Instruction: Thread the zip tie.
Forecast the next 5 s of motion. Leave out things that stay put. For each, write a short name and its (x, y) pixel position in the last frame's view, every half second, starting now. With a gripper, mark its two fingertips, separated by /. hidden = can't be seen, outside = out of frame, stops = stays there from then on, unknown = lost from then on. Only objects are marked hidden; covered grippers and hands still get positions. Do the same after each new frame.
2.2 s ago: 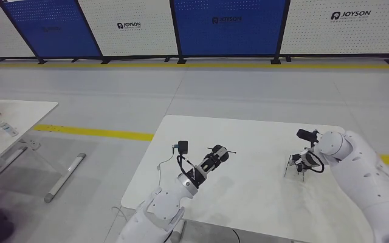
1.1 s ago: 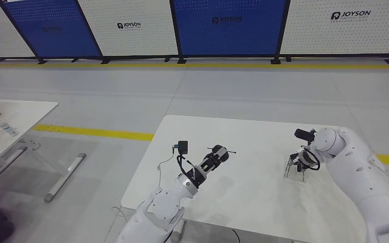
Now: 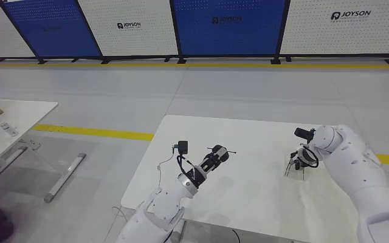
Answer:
black zip tie: (291, 166) (292, 166) (293, 166) (294, 166) (295, 166) (295, 166) (295, 164) (296, 164) (300, 164) (302, 165) (304, 162)
robot's right gripper: (289, 163)/(295, 166) (289, 164)/(296, 166) (293, 166)/(294, 166) (294, 165)/(294, 165) (290, 164)/(296, 166) (295, 163)/(295, 164) (295, 162)/(295, 162) (294, 159)/(295, 159) (301, 160)/(301, 160) (303, 161)/(303, 161) (309, 157)/(309, 157)

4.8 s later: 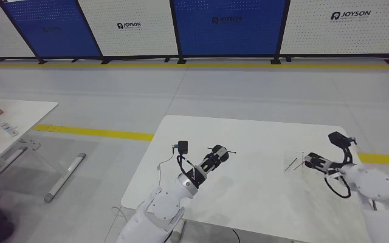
black zip tie: (222, 150) (222, 150) (222, 150) (221, 150) (224, 149) (233, 149) (233, 149) (233, 149) (230, 148) stops
black zip tie: (303, 162) (306, 162) (308, 161) (306, 156) (306, 152) (308, 151) (308, 151) (306, 151) (297, 152) (289, 153) (276, 151)
robot's left gripper: (226, 147)/(226, 147) (226, 147)/(226, 147) (226, 147)/(226, 147) (226, 147)/(226, 147) (228, 146)/(229, 146) (238, 147)/(238, 147) (238, 147)/(238, 147) (238, 147)/(238, 147) (238, 147)/(238, 147) (232, 145)/(232, 145) (232, 144)/(232, 144)
robot's right gripper: (305, 158)/(305, 158) (312, 158)/(312, 159) (311, 155)/(311, 155) (310, 148)/(310, 148) (310, 147)/(310, 147) (314, 147)/(314, 147) (314, 147)/(314, 147) (314, 147)/(314, 147) (314, 147)/(314, 147) (292, 149)/(292, 149) (283, 149)/(283, 149)

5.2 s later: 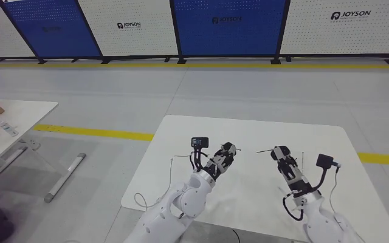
black zip tie: (271, 150) (266, 150) (262, 150) (260, 150) (259, 151) (258, 150) (255, 151) stops
robot's right gripper: (274, 147)/(274, 147) (270, 146)/(270, 146) (264, 147)/(264, 147) (262, 148)/(262, 148) (262, 147)/(262, 147) (260, 147)/(260, 147) (256, 148)/(256, 148) (257, 145)/(258, 145) (259, 145)/(259, 145) (257, 146)/(257, 146) (253, 147)/(253, 147)

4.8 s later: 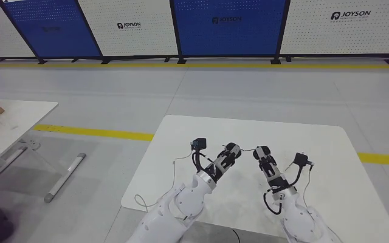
robot's right gripper: (256, 146)/(256, 146) (251, 147)/(251, 147) (255, 146)/(257, 147) (251, 147)/(254, 148) (251, 147)/(251, 147) stops

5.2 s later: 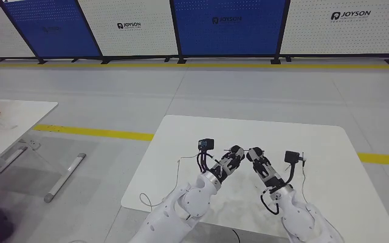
robot's left gripper: (244, 148)/(244, 148) (245, 149)/(246, 149) (241, 145)/(241, 145) (239, 147)/(248, 146) (241, 145)/(241, 145) (240, 145)/(242, 145) (241, 145)/(242, 145) (243, 148)/(244, 148) (242, 147)/(242, 147) (237, 141)/(237, 141) (239, 143)/(240, 143)
robot's right gripper: (248, 149)/(249, 149) (248, 150)/(248, 150) (250, 148)/(250, 148) (250, 148)/(250, 148) (255, 146)/(255, 146) (254, 146)/(254, 146) (253, 147)/(253, 147) (250, 148)/(250, 148) (250, 147)/(255, 148) (256, 149)/(267, 150) (256, 150)/(274, 152)

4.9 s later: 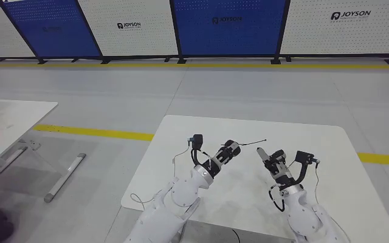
black zip tie: (232, 145) (234, 145) (236, 145) (238, 146) (240, 148) stops
black zip tie: (251, 143) (253, 143) (255, 143) (257, 143) (259, 147) (259, 148) (256, 148) (256, 147) stops
robot's left gripper: (238, 142)/(238, 142) (238, 139)/(238, 139) (240, 140)/(240, 140) (244, 143)/(244, 143) (246, 146)/(246, 146) stops
robot's right gripper: (257, 149)/(275, 152) (250, 155)/(269, 152) (249, 153)/(267, 153) (245, 151)/(255, 151) (246, 151)/(255, 150) (248, 149)/(253, 149) stops

